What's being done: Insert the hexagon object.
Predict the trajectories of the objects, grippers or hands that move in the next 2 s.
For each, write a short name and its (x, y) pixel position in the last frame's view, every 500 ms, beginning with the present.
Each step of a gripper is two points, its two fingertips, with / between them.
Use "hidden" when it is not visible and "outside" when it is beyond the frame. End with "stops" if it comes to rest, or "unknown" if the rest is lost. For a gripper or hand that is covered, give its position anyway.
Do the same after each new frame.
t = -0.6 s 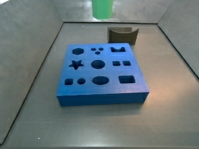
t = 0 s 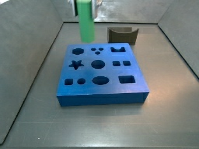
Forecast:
green hexagonal peg: (86, 21) (80, 31) (77, 37) (75, 44) (77, 50)
gripper: (92, 17)/(78, 15) (81, 33)/(71, 30) (80, 35)/(71, 33) (79, 42)/(70, 40) (82, 49)/(72, 47)

